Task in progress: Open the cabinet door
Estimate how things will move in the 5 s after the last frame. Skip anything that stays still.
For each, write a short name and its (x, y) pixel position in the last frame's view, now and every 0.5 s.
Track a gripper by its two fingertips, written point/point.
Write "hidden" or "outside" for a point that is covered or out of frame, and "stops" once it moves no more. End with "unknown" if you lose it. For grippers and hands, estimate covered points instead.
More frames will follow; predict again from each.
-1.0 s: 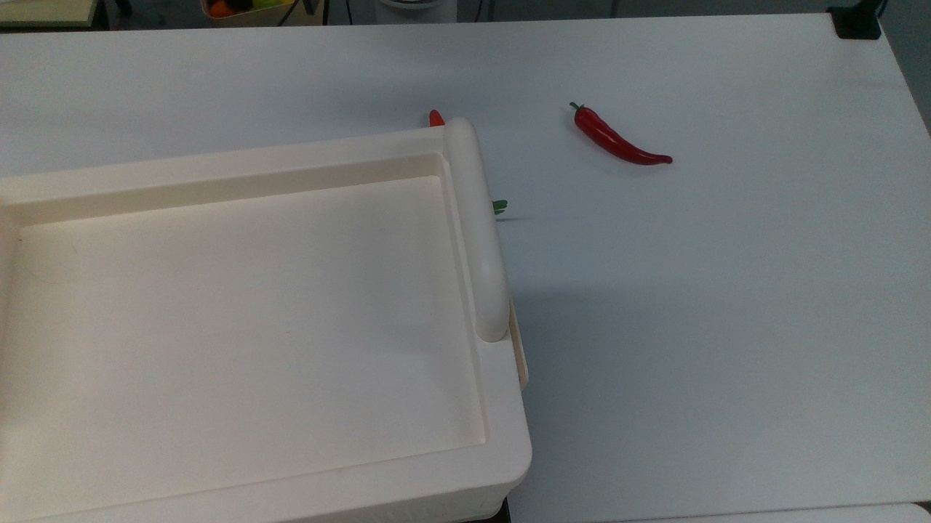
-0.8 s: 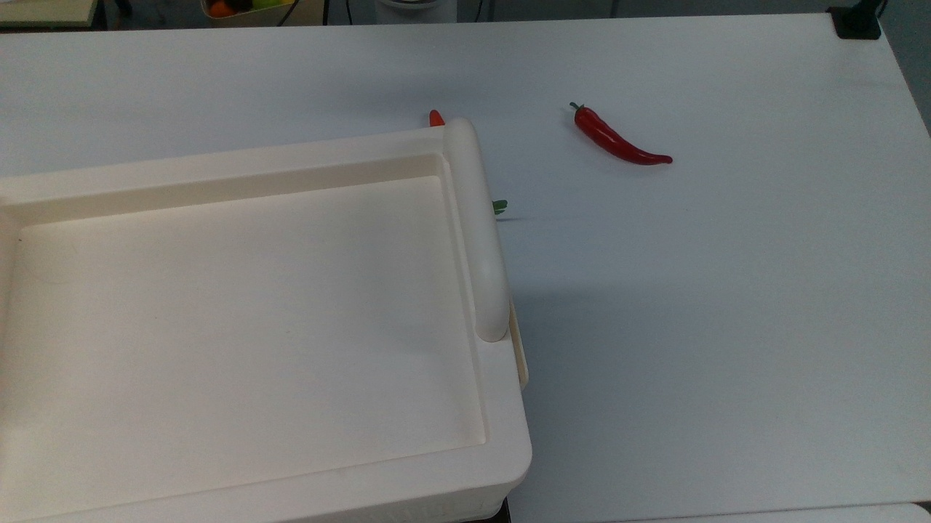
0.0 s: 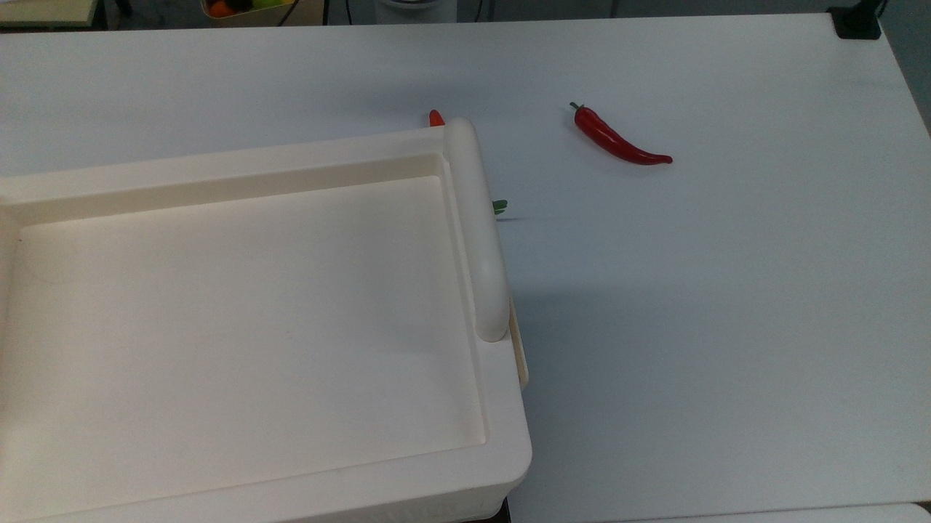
cream cabinet door: hidden hidden hidden hidden hidden hidden hidden (251, 187) (216, 150) (178, 137) (148, 132)
gripper: outside/(327, 2) (268, 65)/(349, 68) (316, 141)/(394, 140) (378, 190)/(435, 186) (391, 219)/(432, 217) (393, 220)/(408, 220) (388, 199)/(403, 199) (361, 142)/(375, 142) (239, 70)/(298, 70) outside/(252, 2) outside

